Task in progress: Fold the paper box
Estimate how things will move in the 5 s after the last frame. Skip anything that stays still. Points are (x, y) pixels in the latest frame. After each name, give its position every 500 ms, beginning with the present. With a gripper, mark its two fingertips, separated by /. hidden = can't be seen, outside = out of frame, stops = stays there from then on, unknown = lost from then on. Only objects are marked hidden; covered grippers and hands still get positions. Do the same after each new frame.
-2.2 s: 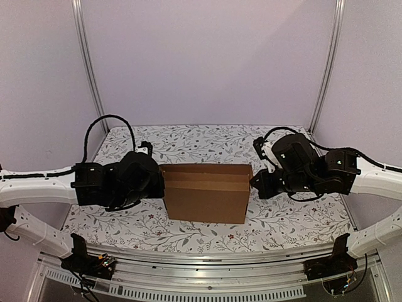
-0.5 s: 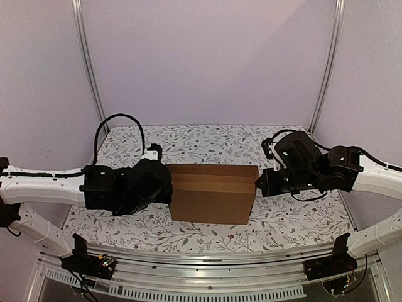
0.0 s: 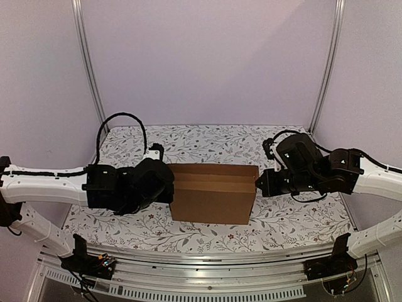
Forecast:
robot's left gripper: (167, 183)/(170, 183) (167, 183)/(170, 183) (167, 183)/(170, 183) (167, 184)/(171, 184) (167, 185)/(170, 185) (165, 187)/(170, 187) (160, 191)/(175, 193) (150, 195)/(167, 197) (157, 195)/(170, 198) (163, 187)/(173, 188) (171, 178)/(182, 179)
robot's right gripper: (256, 185)/(256, 185) (255, 188)/(255, 188) (252, 192)/(257, 191) (254, 173)/(267, 169) (241, 148)/(242, 148) (226, 171)/(226, 171) (224, 174)/(224, 174) (223, 178)/(223, 178) (225, 168)/(225, 168) (223, 164)/(223, 164) (223, 150)/(224, 150)

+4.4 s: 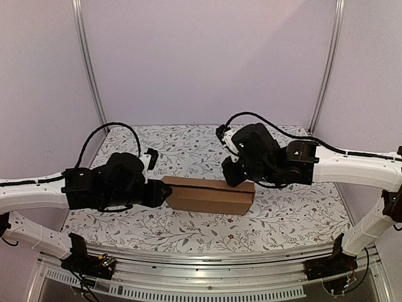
brown cardboard box: (209, 196) (214, 192) (219, 189) (219, 189) (219, 189) (217, 187) (217, 187) (217, 187) (216, 187) (216, 187) (218, 192)
robot's left gripper: (161, 189)/(171, 190) (170, 180)/(181, 181) (176, 176)/(186, 176) (177, 176)/(188, 175) (175, 177)/(189, 177) (166, 180)/(178, 181) (171, 149)/(171, 149) (185, 149)/(185, 149) (181, 166)/(182, 166) (184, 157)/(184, 157) (188, 166)/(188, 166)
robot's right gripper: (224, 164)/(224, 164) (222, 152)/(223, 151) (219, 148)/(219, 148) (212, 165)/(212, 165) (211, 166)/(211, 166) (210, 166)/(210, 166) stops

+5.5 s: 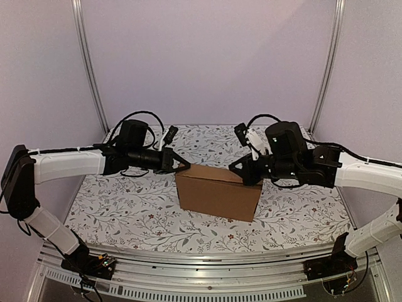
brown cardboard box: (218, 192) (218, 192) (217, 191) (217, 191) (216, 190) (215, 190) (214, 189) (214, 189) (216, 188) (222, 183) (225, 177)
robot's left gripper: (188, 166)/(189, 166) (188, 165)/(188, 165) (187, 165)/(188, 165) (187, 165)/(187, 165) (187, 165)/(187, 165) (186, 165)/(187, 165) (181, 164)/(181, 164) (164, 150)/(165, 150) (161, 153)/(161, 153) (161, 155)/(161, 155) (167, 159)/(167, 159)
robot's right gripper: (230, 167)/(231, 167) (252, 173)/(252, 173) (252, 173)/(252, 173) (251, 183)/(251, 183) (248, 167)/(248, 167) (246, 177)/(246, 177) (237, 169)/(238, 169) (219, 220)/(219, 220) (231, 227)/(231, 227) (242, 217)/(242, 217) (253, 205)/(253, 205)

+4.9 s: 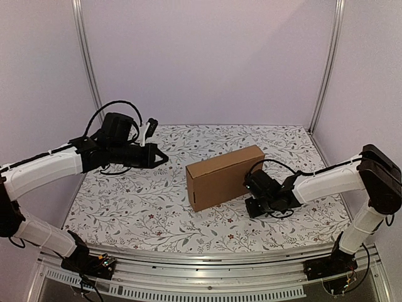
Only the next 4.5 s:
brown cardboard box: (225, 177) (224, 177) (218, 176) (209, 175) (208, 179) (209, 187) stops
robot's left gripper: (167, 159)/(167, 159) (188, 148)/(188, 148) (203, 156)/(203, 156) (208, 165)/(208, 165) (204, 170)/(205, 170) (191, 167)/(195, 168) (167, 153)/(188, 159) (133, 123)/(157, 128) (101, 132)/(124, 131) (104, 136)/(124, 137)
robot's right gripper: (253, 205)/(253, 205) (247, 201)/(247, 201) (234, 200)/(234, 200) (217, 194)/(217, 194) (219, 198)/(220, 198) (242, 190)/(245, 190) (252, 169)/(275, 163) (279, 138)/(307, 132) (313, 134)/(340, 134) (314, 143)/(340, 142)

